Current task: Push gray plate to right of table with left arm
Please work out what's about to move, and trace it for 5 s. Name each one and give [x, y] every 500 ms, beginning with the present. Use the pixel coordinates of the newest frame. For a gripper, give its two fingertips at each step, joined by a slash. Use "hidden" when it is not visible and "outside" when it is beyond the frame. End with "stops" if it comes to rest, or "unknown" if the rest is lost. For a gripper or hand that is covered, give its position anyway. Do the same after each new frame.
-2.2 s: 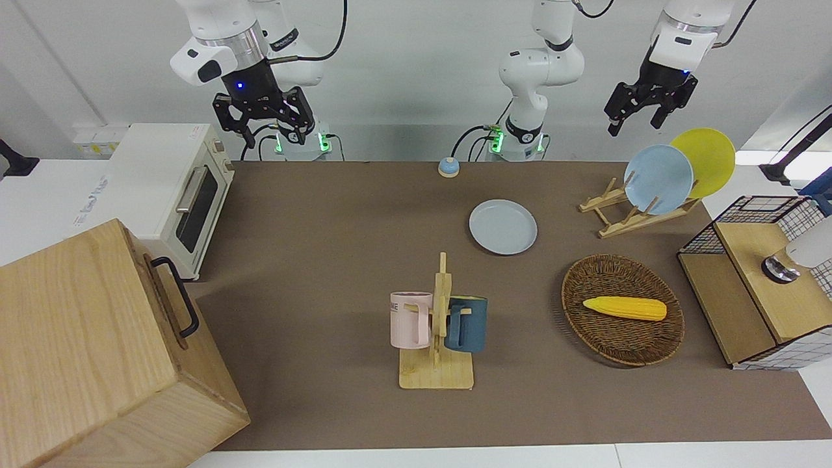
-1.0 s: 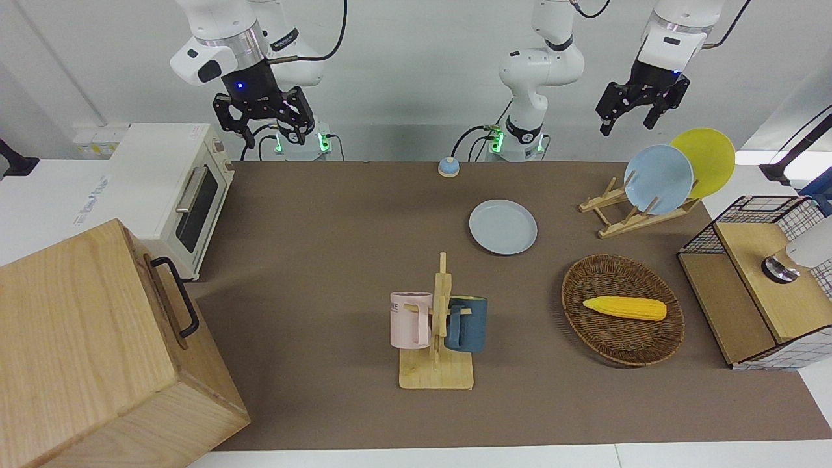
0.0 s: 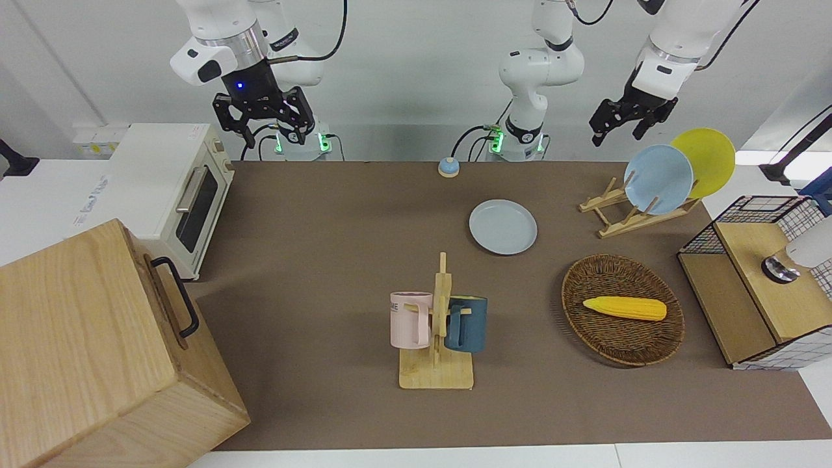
robot's left gripper: [597, 143]/[634, 136] [593, 146]/[630, 139] [591, 146]/[628, 140] [585, 151]/[621, 145] [567, 178]/[600, 172] [549, 197]/[579, 192] [534, 199]/[563, 195] [519, 209]/[546, 205] [519, 214]/[540, 211] [527, 217]/[528, 217] [523, 217]/[524, 217]

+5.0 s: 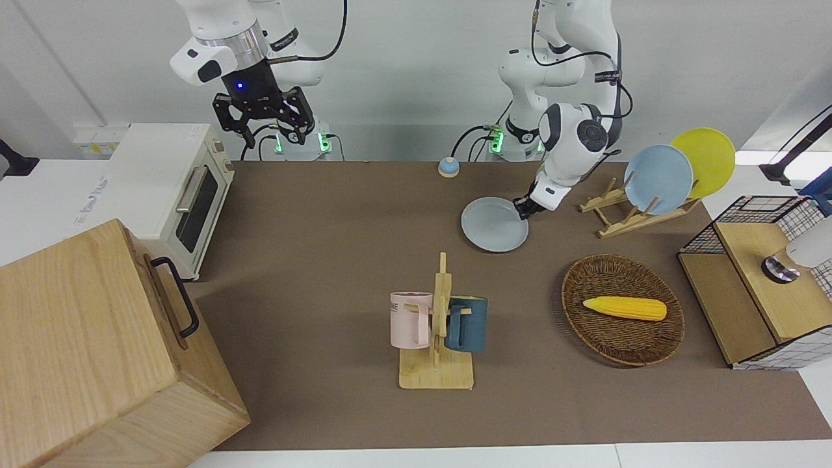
gray plate: [495, 224] [488, 225] [459, 226] [437, 226] [422, 226] [405, 225] [387, 224] [370, 224] stops
robot's left gripper: [523, 217]/[524, 217] [507, 218]/[508, 218] [483, 217]/[484, 217] [468, 217]/[469, 217] [441, 215]/[441, 215] [419, 214]/[420, 214] [402, 212]/[402, 212] [391, 216]/[397, 214] [396, 217]/[424, 212] [440, 210]/[472, 205] [499, 204]/[533, 197]

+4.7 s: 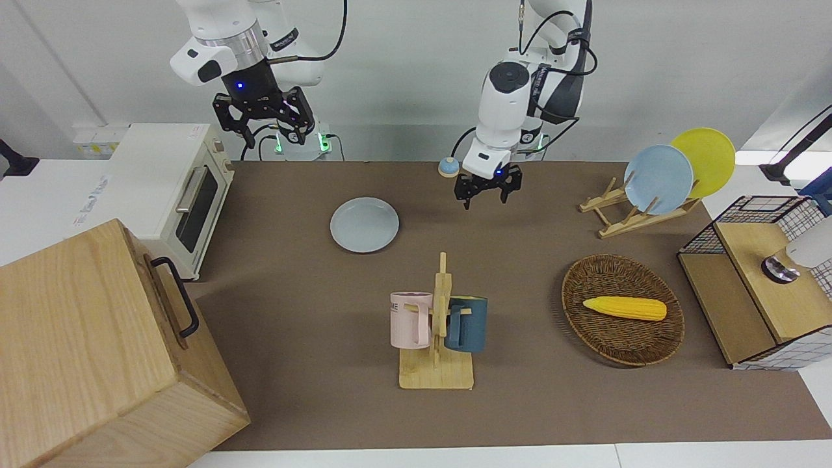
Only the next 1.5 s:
robot's left gripper: [464, 207]/[498, 201] [527, 196]/[563, 189] [566, 178]/[603, 170] [590, 153]/[629, 145]

